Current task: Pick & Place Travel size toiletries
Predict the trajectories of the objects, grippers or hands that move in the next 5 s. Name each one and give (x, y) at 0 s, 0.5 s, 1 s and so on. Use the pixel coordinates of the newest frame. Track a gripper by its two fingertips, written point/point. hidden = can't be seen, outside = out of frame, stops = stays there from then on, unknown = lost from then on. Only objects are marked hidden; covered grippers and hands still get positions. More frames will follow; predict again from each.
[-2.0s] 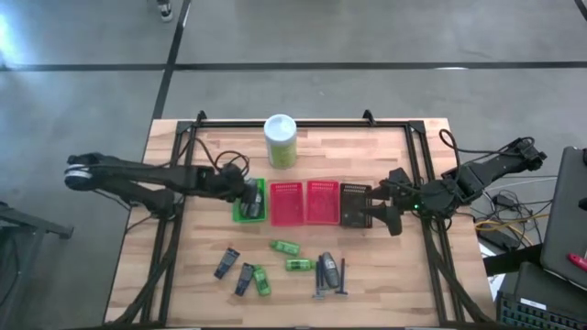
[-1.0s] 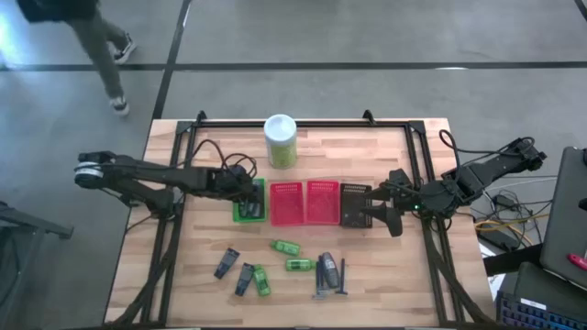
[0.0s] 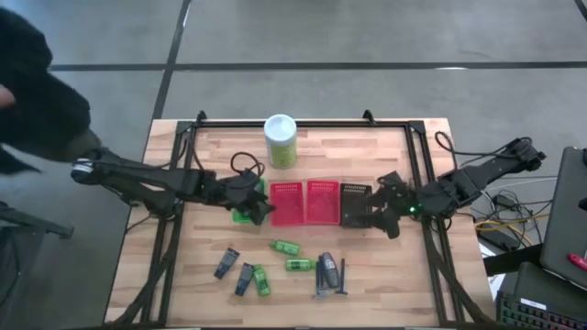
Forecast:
gray bottle: (330, 270) (330, 270) (330, 270) hidden hidden hidden hidden hidden hidden (289, 238) (285, 230)
robot's left gripper: (268, 198)/(276, 207) (266, 206)/(274, 217) (259, 215)/(265, 229) (252, 216)/(256, 231) (250, 217)/(253, 233) (250, 216)/(253, 233) (250, 217)/(253, 233) (257, 213)/(259, 225) (265, 207)/(259, 224) (276, 213)/(269, 231) (279, 220)/(271, 236)
robot's right gripper: (354, 218)/(356, 205) (339, 243)/(347, 234) (334, 263)/(347, 255) (325, 284)/(342, 274) (322, 285)/(339, 275) (325, 279)/(338, 272) (326, 279)/(334, 271) (319, 266)/(325, 256) (305, 256)/(309, 247) (297, 249)/(300, 239) (291, 241)/(294, 231)

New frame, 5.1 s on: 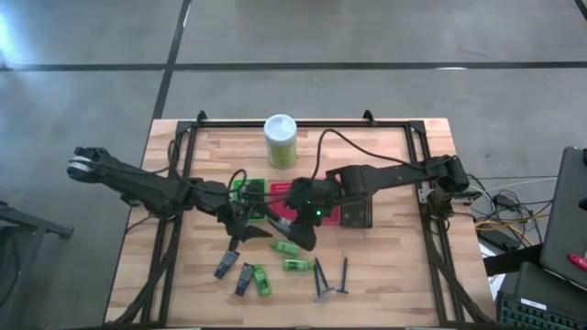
gray bottle: (283, 228) (282, 226) (282, 226) (280, 224) (271, 209) (249, 206) (240, 207) (242, 207) (244, 208) (249, 215) (249, 216)
robot's left gripper: (280, 219)/(272, 236) (286, 221)/(279, 236) (289, 222)/(285, 232) (288, 221)/(284, 230) (273, 204)/(270, 213) (234, 184)/(235, 193) (224, 216)/(222, 224) (226, 203)/(224, 209) (237, 202)/(235, 207) (234, 200)/(233, 203) (246, 201)/(241, 214)
robot's right gripper: (289, 239)/(293, 229) (288, 238)/(291, 229) (288, 239)/(291, 229) (290, 239)/(294, 227) (301, 229)/(309, 211) (316, 211)/(326, 193) (318, 210)/(327, 194) (319, 210)/(327, 196) (319, 209)/(327, 197) (321, 212)/(327, 200) (321, 214)/(329, 198)

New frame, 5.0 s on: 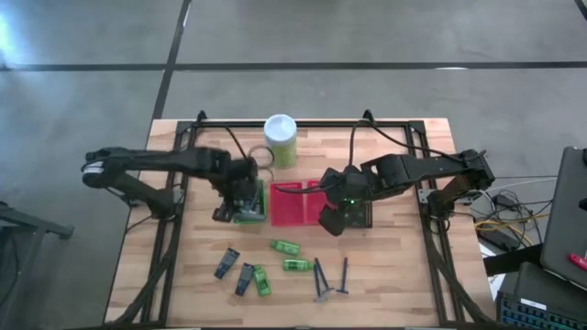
robot's left gripper: (246, 201)/(241, 214) (251, 206)/(245, 222) (251, 207)/(246, 222) (252, 207)/(249, 216) (246, 199)/(247, 204) (242, 196)/(243, 198) (250, 207)/(249, 223) (251, 208)/(249, 222) (254, 209)/(253, 220) (254, 207)/(254, 216) (257, 203)/(257, 211)

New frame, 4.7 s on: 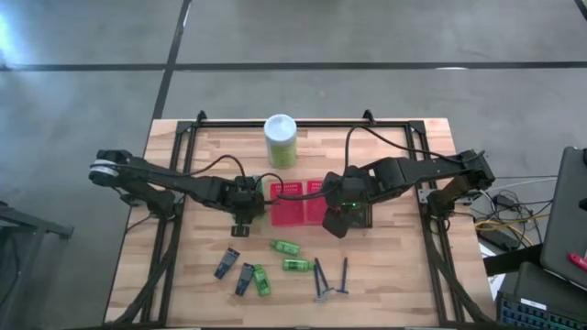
robot's left gripper: (254, 207)/(254, 215) (253, 196)/(254, 204) (239, 177)/(245, 179) (239, 186)/(245, 188) (239, 191)/(246, 193) (238, 187)/(247, 191) (247, 187)/(253, 195) (247, 206)/(249, 217) (247, 205)/(249, 217) (245, 203)/(245, 215) (230, 207)/(232, 218)
robot's right gripper: (326, 214)/(333, 200) (327, 213)/(333, 200) (326, 213)/(334, 197) (325, 214)/(333, 196) (325, 213)/(333, 196) (326, 212)/(332, 197) (326, 212)/(332, 197) (326, 222)/(335, 205) (338, 245)/(353, 232) (331, 253)/(346, 241) (328, 248)/(341, 238)

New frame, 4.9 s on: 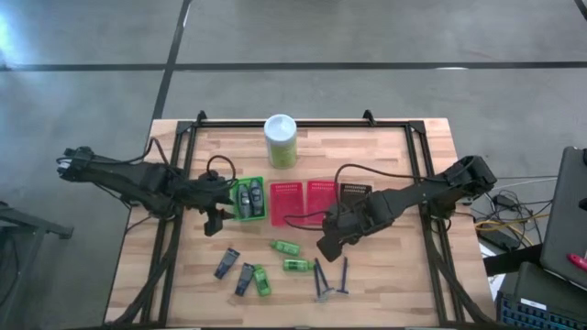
robot's left gripper: (233, 205)/(235, 216) (230, 220)/(233, 230) (243, 221)/(244, 231) (243, 220)/(243, 231) (238, 218)/(238, 231) stops
robot's right gripper: (328, 248)/(341, 238) (333, 250)/(344, 238) (345, 275)/(359, 265) (336, 281)/(353, 278) (335, 282)/(351, 281) (340, 279)/(353, 278) (339, 281)/(349, 280) (340, 282)/(346, 281) (343, 276)/(344, 276) (353, 253)/(354, 253) (354, 205)/(355, 205)

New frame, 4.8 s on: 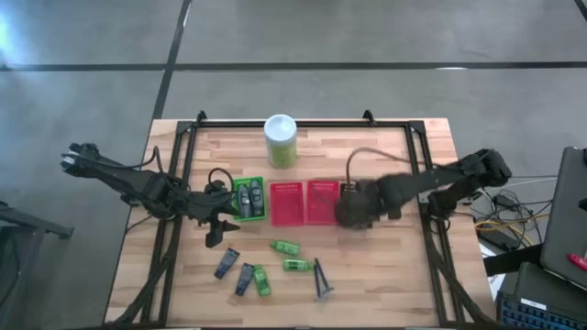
robot's left gripper: (240, 215)/(240, 228) (240, 213)/(241, 224) (241, 205)/(243, 217) stops
robot's right gripper: (358, 217)/(358, 217) (352, 206)/(353, 206) (353, 212)/(354, 212) (353, 213)/(358, 213) (340, 203)/(351, 201) (328, 238)/(338, 235) (318, 274)/(327, 270) (321, 279)/(329, 275) (320, 278)/(328, 274) (324, 275)/(329, 273) (326, 275)/(326, 275)

